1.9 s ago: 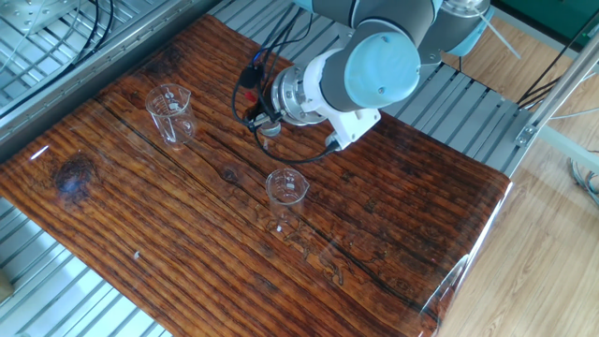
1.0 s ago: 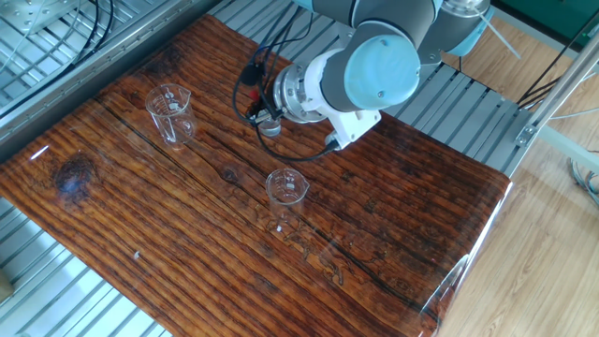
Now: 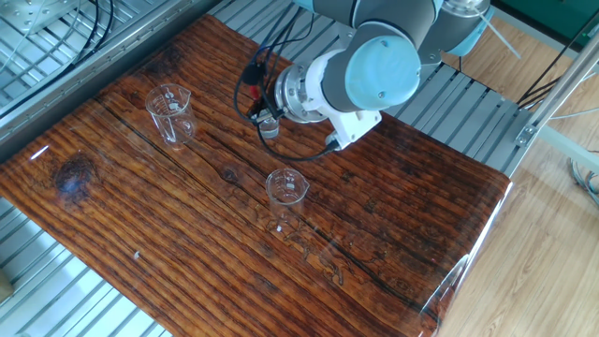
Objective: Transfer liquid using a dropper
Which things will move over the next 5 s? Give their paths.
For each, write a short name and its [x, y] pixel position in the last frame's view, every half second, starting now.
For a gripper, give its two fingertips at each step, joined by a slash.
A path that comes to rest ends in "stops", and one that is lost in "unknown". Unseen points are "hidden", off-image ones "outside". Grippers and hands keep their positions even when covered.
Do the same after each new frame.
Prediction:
glass dropper with red bulb: [262, 110] [263, 109] [264, 105] [264, 99] [262, 90] [260, 81] [256, 72] [252, 65] [250, 61] [248, 56] [244, 50]
gripper: [265, 102]/[260, 106] [264, 103]/[262, 104] [265, 101]/[264, 101] [265, 95]/[264, 96] [263, 86]/[262, 86] [260, 75]/[259, 76] [253, 61]/[252, 62] [252, 58]/[252, 58] [253, 57]/[252, 57] [250, 54]/[250, 54] [246, 49]/[245, 49]

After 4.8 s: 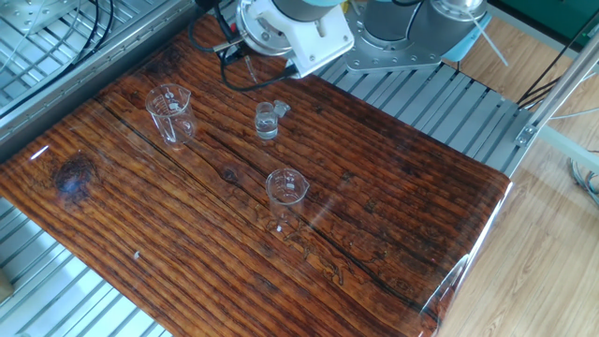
glass dropper with red bulb: [246, 53] [240, 44] [254, 48] [263, 57] [273, 66] [273, 69] [274, 74] [287, 92] [299, 115] [295, 131] [288, 148]
gripper: [246, 50]/[245, 51] [240, 38]/[239, 39] [255, 43]/[254, 44] [273, 57]/[272, 58] [275, 61]/[274, 61] [275, 63]/[274, 64] [276, 72]/[275, 72] [289, 80]/[288, 81] [303, 99]/[301, 99] [300, 119]/[299, 119] [291, 137]/[290, 137]

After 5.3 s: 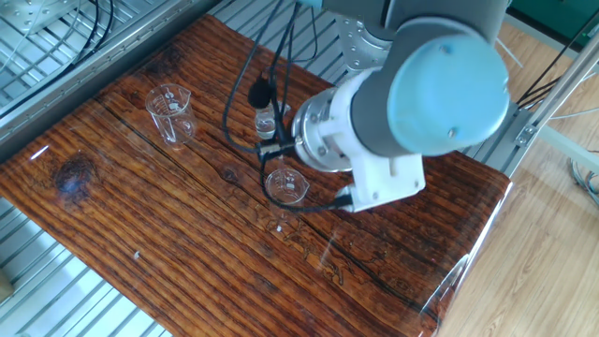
glass dropper with red bulb: [283, 158] [284, 169] [286, 173] [289, 177] [291, 182] [290, 184] stops
gripper: [284, 145]/[283, 145] [280, 153]/[279, 153] [285, 156]/[283, 156] [290, 161]/[289, 161] [293, 166]/[292, 166] [293, 171]/[292, 171] [292, 174]/[291, 174] [291, 176]/[290, 177] [293, 177]/[286, 179] [293, 179]/[285, 182] [293, 179]/[282, 184]

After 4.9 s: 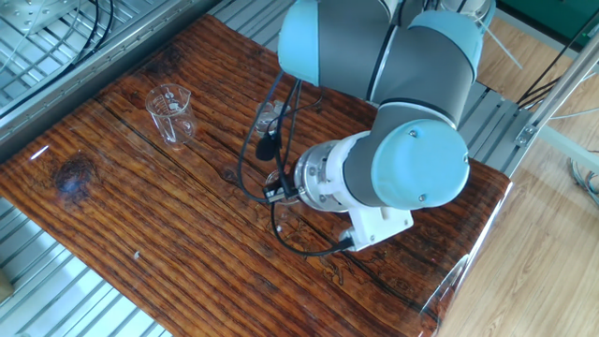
gripper: [293, 179]/[282, 184] [292, 179]/[280, 184] [303, 166]/[279, 175] [316, 143]/[284, 152] [310, 135]/[280, 138] [306, 144]/[280, 145] [306, 150]/[282, 149] [307, 151]/[283, 150] [305, 155]/[282, 154] stops

